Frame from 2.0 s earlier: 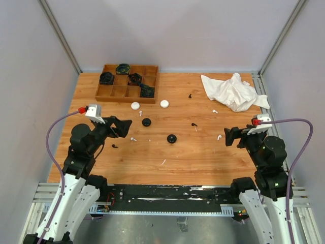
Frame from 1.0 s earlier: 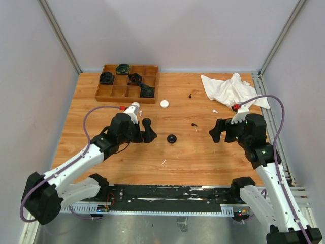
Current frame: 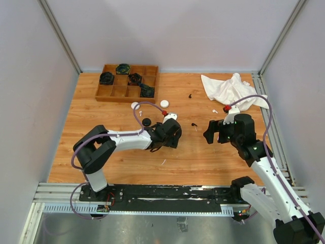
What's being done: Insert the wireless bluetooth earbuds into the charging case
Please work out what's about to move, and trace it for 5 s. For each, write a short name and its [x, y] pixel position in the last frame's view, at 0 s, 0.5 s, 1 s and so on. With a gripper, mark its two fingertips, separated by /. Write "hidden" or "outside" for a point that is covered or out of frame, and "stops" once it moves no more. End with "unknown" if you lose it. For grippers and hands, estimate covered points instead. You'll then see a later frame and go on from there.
black round charging case: hidden hidden hidden hidden hidden [172, 133] [172, 134] [172, 134] [174, 127] [176, 119] [173, 118]
robot's left gripper: [163, 139]/[176, 142] [167, 137]/[177, 140] [162, 138]/[170, 142] [163, 130]/[170, 137] [169, 129]/[172, 139] [172, 128]/[173, 139] [174, 131]/[174, 142] [173, 131]/[174, 144] [168, 124]/[175, 138] [161, 119]/[165, 131] [166, 120]/[165, 129]
robot's right gripper: [204, 134]/[221, 130] [203, 135]/[220, 132] [200, 135]/[216, 131] [188, 138]/[199, 131] [181, 135]/[190, 128] [172, 136]/[178, 131] [172, 137]/[174, 135] [173, 138]/[175, 136] [176, 128]/[177, 126] [177, 121]/[179, 118] [175, 119]/[176, 117]

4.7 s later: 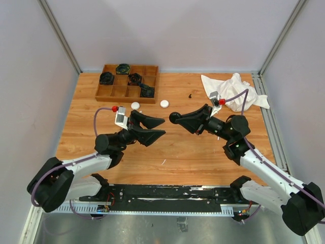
black round charging case: [175, 117] [171, 118] [170, 119] [170, 121] [171, 123] [172, 123] [172, 124] [175, 130] stops
robot's left gripper: [164, 120]/[165, 130] [166, 119]/[165, 127] [162, 115]/[163, 121] [167, 117]/[167, 122] [168, 121]/[169, 124] [172, 120]/[173, 123] [172, 122]/[173, 126] [176, 128]/[176, 133] stops
robot's right gripper: [176, 119]/[178, 117] [173, 120]/[173, 117] [172, 121]/[173, 118] [170, 123]/[171, 121] [169, 131]/[170, 122] [176, 145]/[177, 123] [177, 144]/[178, 125] [175, 138]/[175, 128] [173, 135]/[174, 128] stops

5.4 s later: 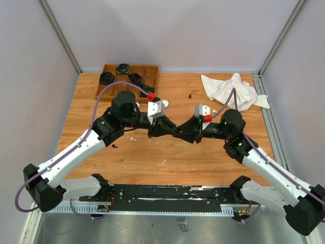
robot's left gripper: [176, 128]/[176, 133] [173, 124]/[175, 136] [172, 122]/[174, 134] [171, 121]/[173, 132] [169, 118]/[173, 128] [163, 111]/[171, 122] [133, 128]/[149, 126] [114, 141]/[130, 133] [108, 147]/[120, 137] [109, 147]/[116, 142] [111, 147]/[114, 144]
robot's right gripper: [173, 134]/[173, 130] [173, 136]/[174, 132] [173, 135]/[174, 131] [173, 135]/[174, 131] [173, 137]/[174, 133] [175, 135]/[176, 130] [179, 136]/[180, 132] stops

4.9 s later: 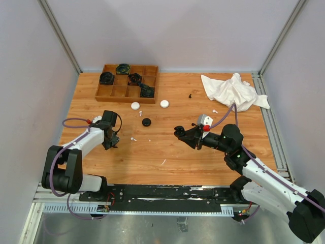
black round charging case: [179, 131] [179, 131] [179, 131] [177, 132] [175, 127] [175, 122] stops
black earbud: [115, 146] [116, 147] [121, 146] [134, 135] [147, 130] [157, 116] hidden hidden hidden hidden hidden
robot's left gripper: [110, 147]/[114, 144] [113, 146]/[115, 144] [118, 145]/[120, 144] [130, 132]/[132, 132] [145, 117]/[147, 117] [158, 111]/[160, 111] [166, 111]/[168, 112] [170, 115]/[172, 116] [171, 117]/[173, 118] [172, 119]/[174, 120] [172, 119]/[175, 122]
robot's right gripper: [179, 137]/[180, 133] [179, 137]/[180, 133] [178, 137]/[180, 133] [176, 138]/[178, 134] [174, 133]/[176, 129] [173, 127]/[176, 123] stops

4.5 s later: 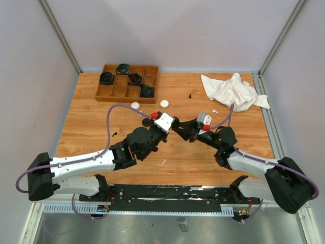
black round charging case: [174, 122] [174, 122] [175, 121] [175, 121] [176, 120] [177, 120] [176, 120] [178, 121] [180, 123] [181, 125] [181, 128]
black earbud: hidden hidden hidden hidden hidden hidden [161, 145] hidden hidden hidden [99, 140]
robot's left gripper: [172, 119]/[174, 120] [172, 119]/[175, 122] [173, 120]/[179, 125] [164, 112]/[178, 119] [166, 119]/[181, 124] [160, 119]/[175, 122] [157, 121]/[172, 123] [149, 123]/[162, 123] [127, 128]/[140, 124] [107, 134]/[117, 129] [98, 133]/[109, 131]
robot's right gripper: [172, 127]/[174, 123] [172, 127]/[174, 123] [172, 127]/[174, 123] [173, 126]/[175, 122] [174, 125]/[176, 121] [174, 125]/[176, 121] [174, 125]/[176, 121] [177, 126]/[179, 122] [178, 128]/[181, 125] [179, 131]/[181, 127] [180, 133]/[182, 129]

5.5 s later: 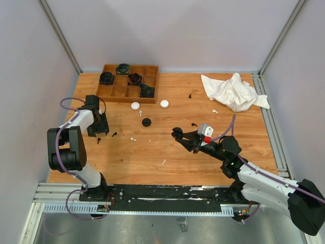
black round charging case: [177, 133] [177, 133] [178, 132] [178, 133] [178, 133] [178, 133] [177, 133] [176, 134] [175, 131] [174, 127] [174, 125]
black earbud: [99, 140] [100, 140] [100, 141] [101, 141] [101, 141] [101, 141] [103, 141] [111, 135] [130, 126] [150, 121] [159, 121]
robot's left gripper: [96, 137]/[105, 134] [98, 139]/[106, 136] [99, 142]/[107, 138] [97, 142]/[104, 138] [96, 139]/[102, 137] [98, 141]/[103, 139] [101, 140]/[103, 139] [109, 134]/[112, 132] [128, 124]/[130, 123] [149, 117]/[150, 117] [161, 118]/[163, 118]
robot's right gripper: [176, 138]/[178, 134] [176, 137]/[178, 134] [176, 137]/[178, 133] [176, 137]/[178, 134] [176, 137]/[178, 134] [176, 137]/[178, 134] [176, 138]/[178, 134] [175, 139]/[177, 135] [173, 136]/[175, 132] [172, 131]/[174, 127] [172, 128]/[175, 125]

